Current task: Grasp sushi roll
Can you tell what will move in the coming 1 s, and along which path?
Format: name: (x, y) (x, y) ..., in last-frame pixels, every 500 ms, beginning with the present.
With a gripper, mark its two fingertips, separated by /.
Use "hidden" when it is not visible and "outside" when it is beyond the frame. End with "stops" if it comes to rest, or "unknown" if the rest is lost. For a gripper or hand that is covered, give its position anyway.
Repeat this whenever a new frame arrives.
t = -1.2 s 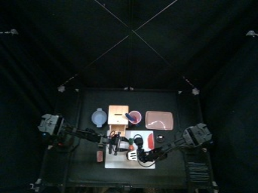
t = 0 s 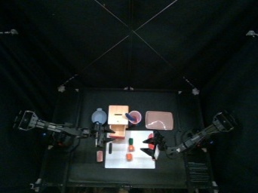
robot's left gripper: (114, 130)/(113, 139) (118, 127)/(119, 135) (119, 127)/(120, 135)

